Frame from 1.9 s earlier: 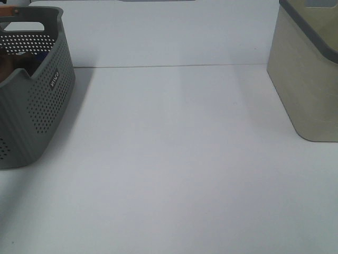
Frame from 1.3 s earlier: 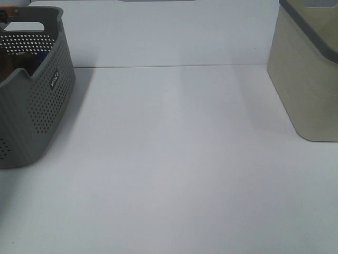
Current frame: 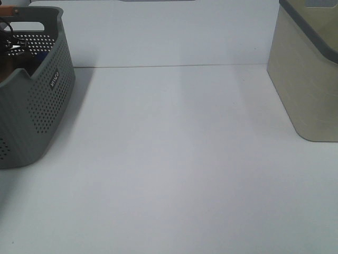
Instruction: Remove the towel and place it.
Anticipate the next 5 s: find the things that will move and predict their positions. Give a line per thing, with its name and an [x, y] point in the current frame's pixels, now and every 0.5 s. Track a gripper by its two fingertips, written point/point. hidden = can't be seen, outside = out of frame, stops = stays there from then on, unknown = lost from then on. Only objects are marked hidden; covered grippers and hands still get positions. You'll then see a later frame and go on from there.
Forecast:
brown towel: [13, 67] [14, 59] [21, 40] [34, 37] [129, 49] [142, 50] [143, 51] [144, 50] [145, 51] [147, 51] [153, 51]
left gripper: [1, 64]/[4, 64] [1, 53]/[3, 53] outside outside outside outside outside outside outside outside outside
right gripper: outside outside outside outside outside outside [250, 94]/[272, 81] [231, 70]/[252, 62] [222, 73]/[236, 66] [214, 75]/[220, 71] [209, 77]/[211, 74]

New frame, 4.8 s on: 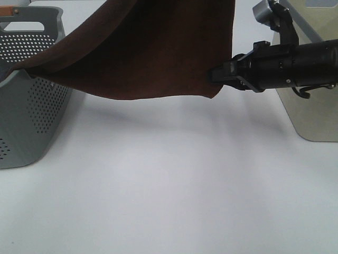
brown towel: [148, 51] [160, 51] [172, 51] [202, 53] [195, 46] [188, 39] [183, 36] [186, 46] [189, 56] [187, 92] [185, 131]

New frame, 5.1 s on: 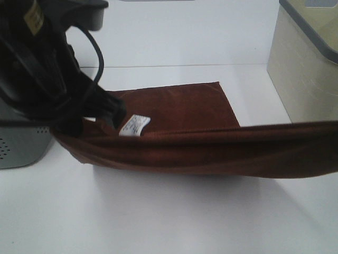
brown towel: [185, 137] [182, 165] [179, 183] stops
left gripper: [70, 135]/[77, 137] outside outside outside outside [58, 131]/[108, 140] [75, 114]/[119, 123] [93, 97]/[131, 105] [107, 82]/[140, 89] [97, 82]/[130, 86] [98, 81]/[130, 86]
right gripper: outside outside outside [326, 252]/[334, 252] [324, 251]/[337, 253] [295, 140]/[327, 144] [269, 116]/[297, 119] [243, 98]/[265, 100] [220, 84]/[237, 85] [217, 96]/[232, 96] [218, 98]/[230, 98]

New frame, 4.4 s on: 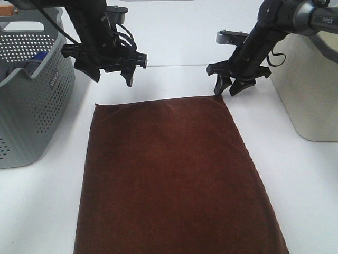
brown towel: [178, 185] [178, 185] [178, 185] [178, 185] [178, 185] [179, 184] [182, 182] [185, 179] [185, 179] [184, 176] [182, 171]
left gripper: [97, 82]/[130, 86] [98, 82]/[130, 86] [98, 81]/[130, 86] [97, 81]/[130, 86] [97, 81]/[129, 86] [97, 81]/[129, 86] [97, 86]/[127, 91] [97, 97]/[123, 102] [97, 109]/[118, 112] [105, 112]/[110, 112] [115, 89]/[119, 90]
right gripper: [217, 96]/[232, 96] [218, 99]/[230, 99] [218, 95]/[232, 94] [216, 102]/[232, 101] [217, 105]/[225, 105] [224, 104]/[227, 103] [230, 94]/[234, 94] [234, 87]/[237, 87] [234, 88]/[237, 88] [234, 87]/[237, 87] [231, 72]/[234, 72]

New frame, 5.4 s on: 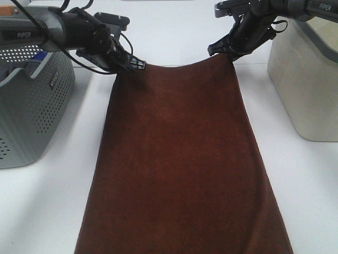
brown towel: [181, 167] [171, 158] [171, 161] stops
left gripper: [123, 71]/[126, 72] [120, 57]/[123, 57] [127, 63]/[131, 64] [125, 62]/[132, 63] [117, 25]/[134, 27] outside outside outside outside outside outside
right gripper: [228, 60]/[231, 60] [223, 43]/[227, 44] [222, 59]/[226, 60] [219, 63]/[226, 64] [220, 38]/[246, 35] outside outside [298, 72]/[326, 72] [324, 134]/[337, 138] outside outside

